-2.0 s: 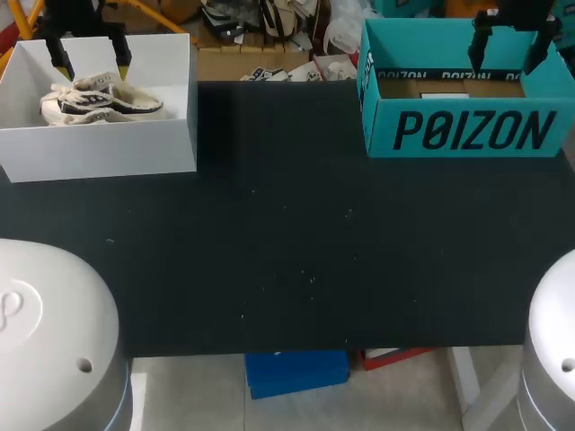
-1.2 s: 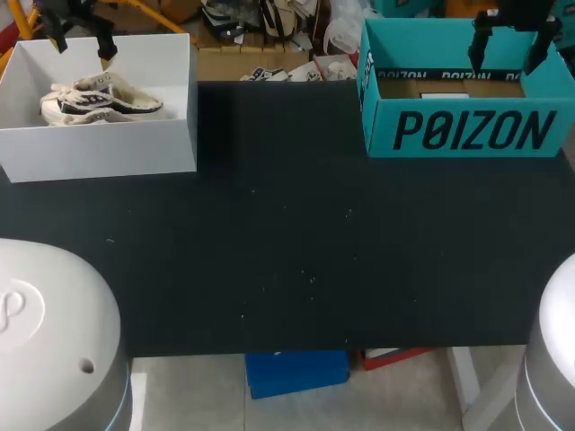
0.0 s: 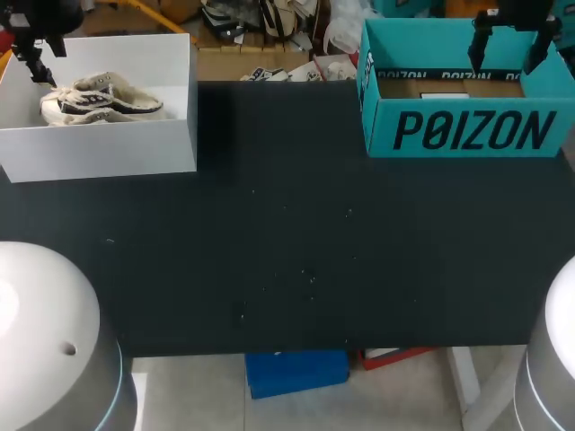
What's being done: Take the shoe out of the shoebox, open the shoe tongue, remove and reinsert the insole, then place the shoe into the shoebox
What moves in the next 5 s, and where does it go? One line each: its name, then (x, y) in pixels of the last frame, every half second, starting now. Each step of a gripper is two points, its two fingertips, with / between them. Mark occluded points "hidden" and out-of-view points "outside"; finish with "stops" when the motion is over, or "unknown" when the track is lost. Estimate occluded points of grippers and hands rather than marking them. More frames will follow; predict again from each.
black and cream canvas shoe: (104, 131) (104, 131) (104, 131) (104, 131) (104, 131) (104, 125) (103, 100) (121, 64) (179, 73) (238, 122) (262, 164)
robot's left gripper: (61, 57)/(53, 85) (74, 79)/(69, 94) (87, 97)/(84, 111) (90, 114)/(88, 126) (103, 123)/(100, 133) (106, 125)/(106, 126) (104, 97)/(104, 97) (116, 45)/(116, 46) (181, 59)/(181, 60) (242, 107)/(241, 108) (261, 149)/(261, 150)

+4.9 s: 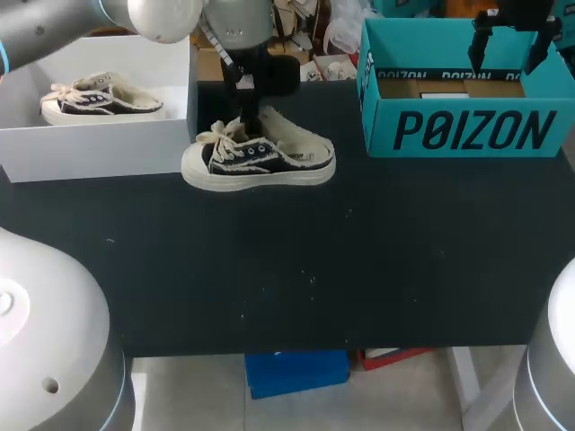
black and cream canvas shoe: (259, 156) (273, 195) (279, 214) stops
robot's left gripper: (258, 142)/(258, 143) (275, 184)/(275, 185) (281, 203)/(281, 203) (288, 198)/(286, 207) (288, 156)/(278, 187) (263, 148)/(249, 183) (249, 143)/(238, 180) (206, 153)/(197, 192) stops
robot's right gripper: (477, 74)/(522, 73) (477, 74)/(522, 73) (477, 74)/(522, 73) (477, 74)/(522, 73) (477, 74)/(522, 73) (477, 74)/(522, 73) (477, 74)/(522, 73) (477, 74)/(522, 73) (478, 65)/(521, 58) (494, 80)/(522, 60) (509, 97)/(513, 68)

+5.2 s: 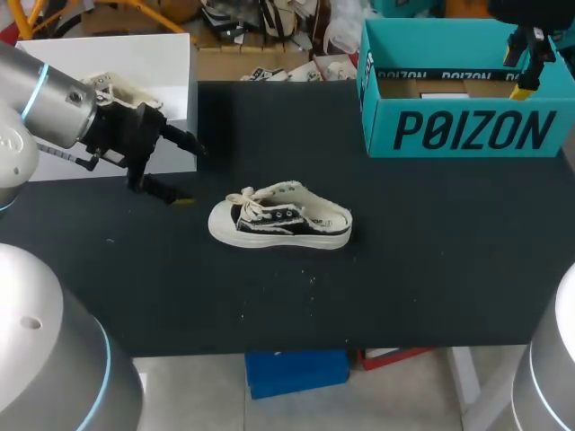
robot's right gripper: (514, 100)/(507, 70) (486, 118)/(470, 83) (447, 156)/(434, 115) (444, 162)/(434, 119) (445, 162)/(434, 119) (440, 172)/(430, 130) (406, 194)/(399, 152) (371, 217)/(364, 176) (366, 220)/(361, 180) (346, 233)/(344, 194) (335, 237)/(337, 201)

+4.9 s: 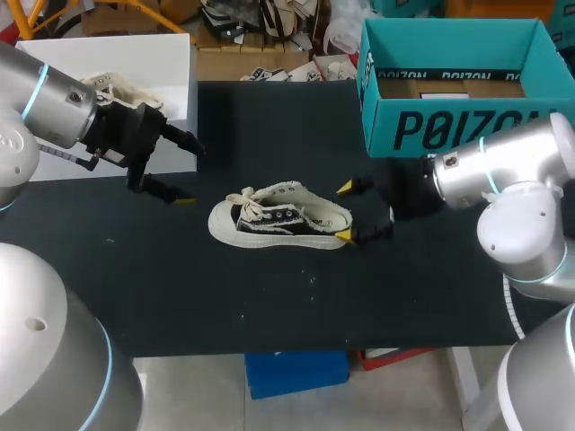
robot's left gripper: (205, 156)/(196, 196) (205, 156)/(196, 196) (205, 156)/(196, 196) (205, 156)/(196, 196) (205, 156)/(197, 196) (218, 151)/(222, 187) (223, 152)/(231, 186) (225, 152)/(248, 173) (228, 154)/(260, 167) (235, 163)/(276, 163) (245, 165)/(291, 165)
robot's right gripper: (336, 236)/(337, 199) (332, 239)/(334, 203) (326, 242)/(328, 207) (324, 245)/(326, 211) (322, 245)/(323, 215) stops

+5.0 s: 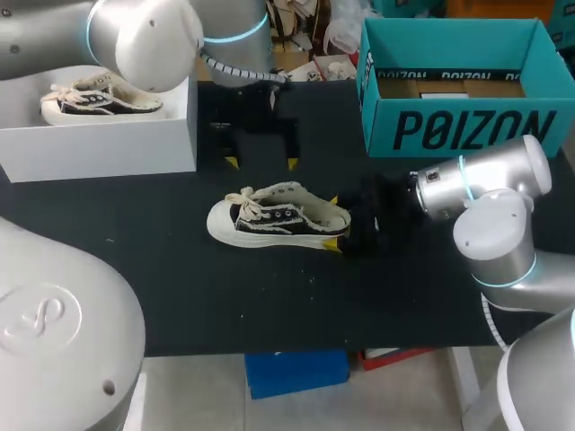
robot's left gripper: (245, 165)/(291, 165) (257, 171)/(305, 172) (264, 186)/(310, 192) (266, 195)/(309, 206) (261, 201)/(302, 216) (265, 206)/(294, 218) (277, 208)/(280, 209) (281, 197)/(282, 198) (273, 187)/(274, 187) (258, 188)/(259, 189) (244, 194)/(245, 195)

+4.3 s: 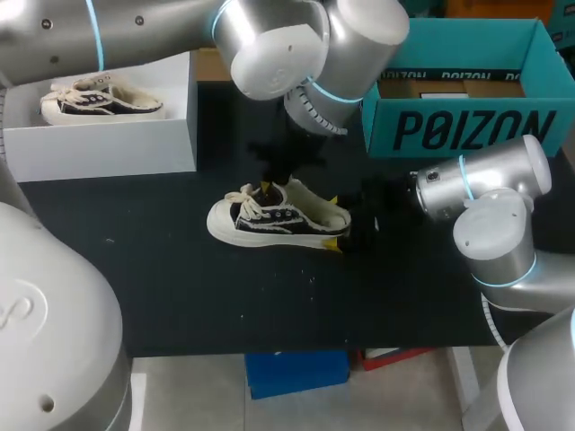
robot's left gripper: (265, 187)/(266, 187) (250, 190)/(252, 190) (234, 201)/(235, 201) (227, 210)/(228, 210) (222, 216)/(223, 216) (209, 207)/(238, 205) (227, 173)/(272, 179) (275, 167)/(289, 172) (293, 175)/(293, 175) (296, 173)/(296, 173) (302, 171)/(302, 171)

